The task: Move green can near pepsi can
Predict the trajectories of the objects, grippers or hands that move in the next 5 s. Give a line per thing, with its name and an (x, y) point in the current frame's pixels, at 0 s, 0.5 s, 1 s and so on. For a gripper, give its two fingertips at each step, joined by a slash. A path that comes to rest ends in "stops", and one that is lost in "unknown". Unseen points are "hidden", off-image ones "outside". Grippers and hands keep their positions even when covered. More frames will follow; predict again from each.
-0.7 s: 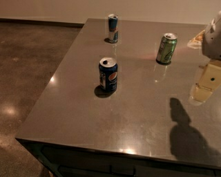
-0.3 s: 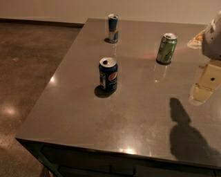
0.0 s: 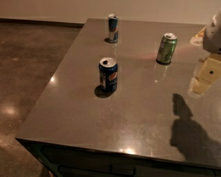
green soda can: (167, 49) (167, 49) (167, 49) (167, 49) (167, 49) (166, 49) (162, 49) (159, 50) (153, 57) (145, 67) (136, 77)
robot gripper: (194, 95)/(192, 42) (185, 75)/(198, 36) (177, 63)/(197, 33) (169, 57)/(192, 31) (162, 55)/(185, 31) (157, 54)/(177, 32) (155, 53)/(170, 37) (153, 52)/(163, 41) (149, 59)/(156, 49) (142, 71)/(148, 57) (132, 83)/(137, 65)

